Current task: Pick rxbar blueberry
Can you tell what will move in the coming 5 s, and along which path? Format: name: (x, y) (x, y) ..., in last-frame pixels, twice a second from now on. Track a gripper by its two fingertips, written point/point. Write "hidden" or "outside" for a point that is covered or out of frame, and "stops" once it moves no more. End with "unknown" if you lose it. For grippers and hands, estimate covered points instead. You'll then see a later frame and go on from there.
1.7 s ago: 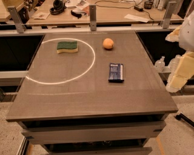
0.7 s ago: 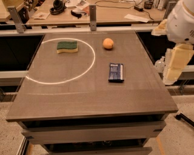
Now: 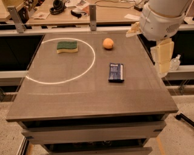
robot gripper: (126, 36)/(162, 77) (115, 36)/(155, 69) (110, 36)/(152, 67) (107, 38)/(150, 66) (99, 46)/(144, 64) (99, 48)/(141, 60) (99, 51)/(139, 62) (100, 55)/(138, 65) (99, 57)/(139, 66) (98, 60)/(139, 68) (99, 66)/(137, 71)

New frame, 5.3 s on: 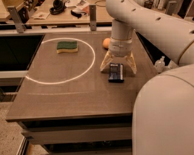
robot gripper: (101, 71)/(135, 74) (103, 72)/(133, 75) (103, 72)/(132, 76) (104, 72)/(132, 76) (103, 72)/(132, 76) (104, 72)/(132, 76) (104, 72)/(132, 76) stops

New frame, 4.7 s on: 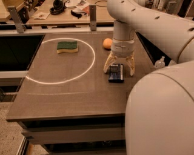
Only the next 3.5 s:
robot gripper: (105, 72)/(132, 76) (106, 72)/(131, 76) (106, 72)/(130, 75) (107, 72)/(129, 75) (108, 73)/(129, 75) (108, 73)/(129, 75) (109, 73)/(128, 75) (110, 73)/(128, 75)

